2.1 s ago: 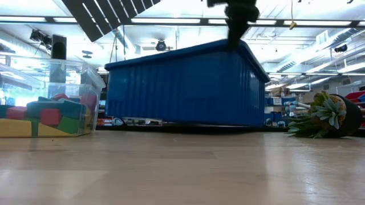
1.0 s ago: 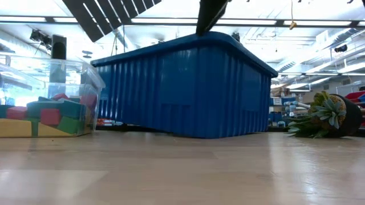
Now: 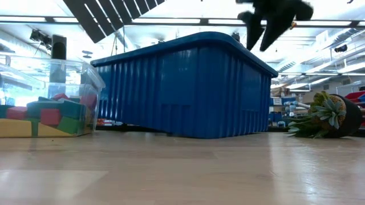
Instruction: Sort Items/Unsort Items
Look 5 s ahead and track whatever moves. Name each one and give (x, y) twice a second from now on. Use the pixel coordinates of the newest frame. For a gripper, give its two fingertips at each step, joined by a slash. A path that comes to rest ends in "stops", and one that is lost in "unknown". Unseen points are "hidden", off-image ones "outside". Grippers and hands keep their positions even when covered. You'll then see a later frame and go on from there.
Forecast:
blue plastic bin: (185, 88) (188, 87) (214, 83) (218, 88) (208, 85) stops
black slotted divider: (112, 2) (115, 3) (115, 3) (115, 3) (122, 4) (139, 4) (164, 10) (172, 12) (188, 11) (210, 14) (227, 29)
succulent plant in black pot: (327, 116) (327, 116) (334, 116) (339, 115) (332, 115) stops
left gripper: outside outside outside outside outside outside outside outside outside (153, 5)/(150, 6) (153, 23)/(148, 24)
right gripper: (262, 51)/(249, 51) (251, 68)/(247, 63) (230, 58)/(230, 55) (205, 58)/(207, 55) (190, 52)/(193, 50) outside outside outside outside outside outside

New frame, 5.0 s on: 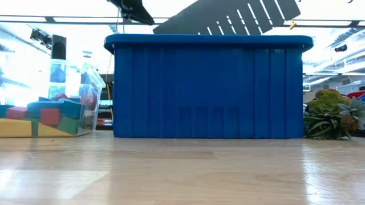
blue plastic bin: (209, 85) (209, 85) (209, 85) (209, 85) (209, 85) (209, 85) (205, 86) (199, 86) (198, 86) (197, 86) (194, 86)
black slotted divider: (227, 29) (228, 28) (227, 29) (210, 38) (205, 40) (202, 43) (199, 45) (197, 46) (196, 46) stops
left gripper: (153, 23)/(148, 24) (159, 36)/(153, 39) (165, 28)/(160, 31) (158, 22)/(156, 23) (155, 18)/(153, 19) (151, 24)/(149, 24) (149, 25)/(147, 25) (148, 26)/(146, 27) (147, 26)/(144, 26) stops
right gripper: outside outside outside (258, 3)/(261, 3) (256, 13)/(259, 14) (251, 12)/(254, 13) (249, 15)/(252, 16) (246, 17)/(249, 18) (244, 16)/(247, 17) (242, 12)/(245, 13) (239, 11)/(242, 12)

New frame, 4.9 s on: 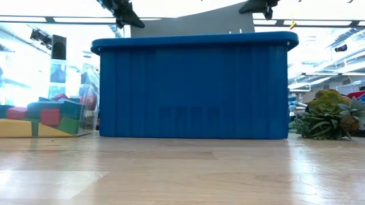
blue plastic bin: (194, 86) (190, 86) (190, 86) (189, 86) (187, 86) (186, 86) (185, 86) (184, 86) (184, 86) (185, 87) (187, 86)
black slotted divider: (194, 45) (194, 44) (193, 44) (192, 45) (189, 49) (187, 50) (186, 53) (184, 60) (182, 65) (183, 67) (184, 68)
left gripper: (144, 27)/(142, 27) (144, 28)/(141, 28) (142, 30)/(140, 30) (141, 32)/(138, 32) (140, 33)/(138, 33) (138, 33)/(136, 34) (137, 34)/(135, 35) (135, 40)/(132, 40) (133, 44)/(131, 44) stops
right gripper: (239, 12)/(242, 13) (238, 8)/(241, 9) (238, 8)/(241, 9) (237, 10)/(240, 12) (236, 19)/(239, 20) (236, 21)/(239, 22) (236, 28)/(239, 29) (233, 34)/(235, 36) (230, 40)/(233, 42) (233, 42)/(236, 43) (235, 44)/(238, 46)

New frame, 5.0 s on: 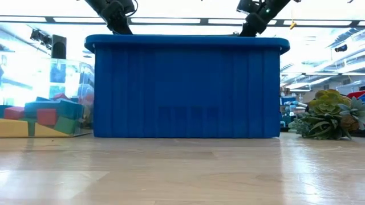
left gripper: (135, 44)/(133, 45) (134, 45)/(131, 46) (132, 47)/(129, 47) (131, 48)/(128, 48) (131, 47)/(128, 48) (131, 48)/(129, 48) (132, 49)/(129, 50) (131, 53)/(129, 53) (129, 58)/(127, 58) (129, 58)/(127, 58) (130, 47)/(127, 47)
right gripper: (235, 44)/(238, 46) (237, 46)/(240, 47) (240, 48)/(243, 49) (242, 48)/(245, 49) (243, 47)/(245, 48) (243, 47)/(246, 48) (244, 49)/(246, 50) (242, 50)/(245, 51) (241, 51)/(244, 52) (242, 53)/(245, 54) (242, 45)/(244, 46)

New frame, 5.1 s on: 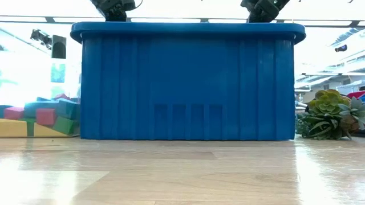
left gripper: (130, 43)/(128, 44) (135, 39)/(132, 41) (134, 39)/(132, 40) (133, 41)/(130, 41) (132, 42)/(130, 42) (132, 44)/(130, 45) (131, 46)/(129, 47) (131, 49)/(128, 50) (129, 55)/(126, 55) (127, 57)/(125, 58) (127, 58)/(125, 58)
right gripper: (241, 42)/(244, 43) (238, 35)/(241, 36) (238, 34)/(241, 35) (239, 35)/(242, 36) (240, 37)/(243, 38) (242, 40)/(244, 41) (243, 43)/(246, 44) (242, 50)/(245, 51) (243, 54)/(246, 55) stops

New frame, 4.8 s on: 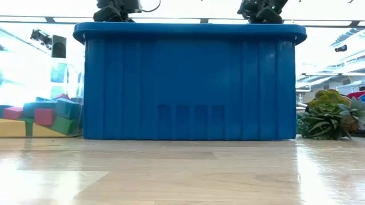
blue plastic bin: (190, 81) (193, 81) (198, 80) (202, 81) (204, 81) (205, 81) (205, 81) (207, 81) stops
left gripper: (127, 58)/(124, 58) (128, 58)/(126, 58) (131, 57)/(128, 58) (133, 56)/(131, 57) (134, 57)/(132, 57) (135, 57)/(133, 58) (135, 57)/(133, 58) (135, 57)/(133, 58) (135, 59)/(132, 59) (134, 61)/(132, 62) (135, 62)/(133, 63)
right gripper: (245, 55)/(248, 56) (246, 55)/(249, 56) (247, 54)/(250, 55) (244, 30)/(249, 30) (224, 50)/(229, 50) (208, 65)/(212, 65) (211, 62)/(215, 63) (214, 61)/(218, 61) (214, 60)/(218, 61) (214, 60)/(218, 61) (202, 59)/(206, 60)

